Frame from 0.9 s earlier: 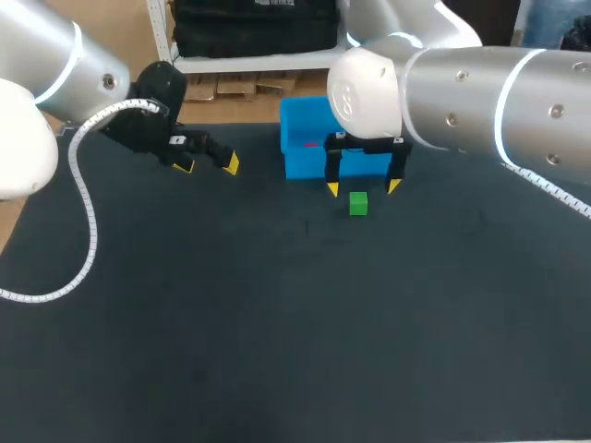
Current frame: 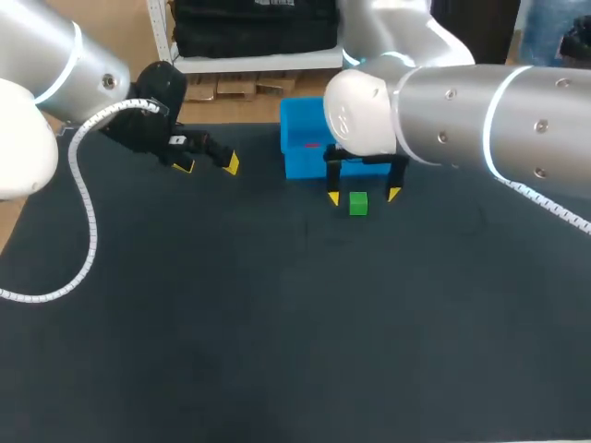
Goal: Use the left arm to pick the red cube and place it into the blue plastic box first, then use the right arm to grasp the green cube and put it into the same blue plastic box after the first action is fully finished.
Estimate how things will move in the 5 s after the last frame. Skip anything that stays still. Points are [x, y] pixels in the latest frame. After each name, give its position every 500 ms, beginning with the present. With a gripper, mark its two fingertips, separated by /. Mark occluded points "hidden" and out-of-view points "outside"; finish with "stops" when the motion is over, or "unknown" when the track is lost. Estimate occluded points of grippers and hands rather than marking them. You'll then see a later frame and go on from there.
green cube: [358, 204] [358, 204] [358, 204] [358, 204] [358, 204] [358, 204] [358, 204] [361, 198] [364, 192] [370, 185] [383, 169]
right gripper: [337, 206]/[389, 202] [333, 208]/[384, 204] [330, 210]/[380, 206] [332, 213]/[382, 209] [333, 215]/[383, 211] [334, 216]/[382, 213] [340, 216]/[373, 214] [345, 210]/[374, 208] [351, 203]/[376, 202] [359, 196]/[380, 195] [371, 181]/[392, 180]

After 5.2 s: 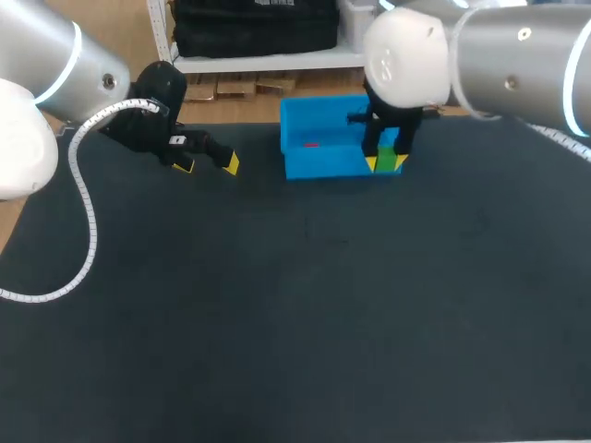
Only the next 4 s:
green cube: [386, 159] [388, 136] [389, 114] [390, 90] [386, 75] [381, 67] [373, 66] [365, 71] [364, 77]
right gripper: [373, 172]/[394, 170] [374, 149]/[396, 147] [376, 126]/[398, 123] [378, 103]/[400, 100] [373, 88]/[395, 85] [368, 80]/[390, 77] [361, 79]/[382, 76] [354, 83]/[375, 80] [353, 89]/[374, 86]

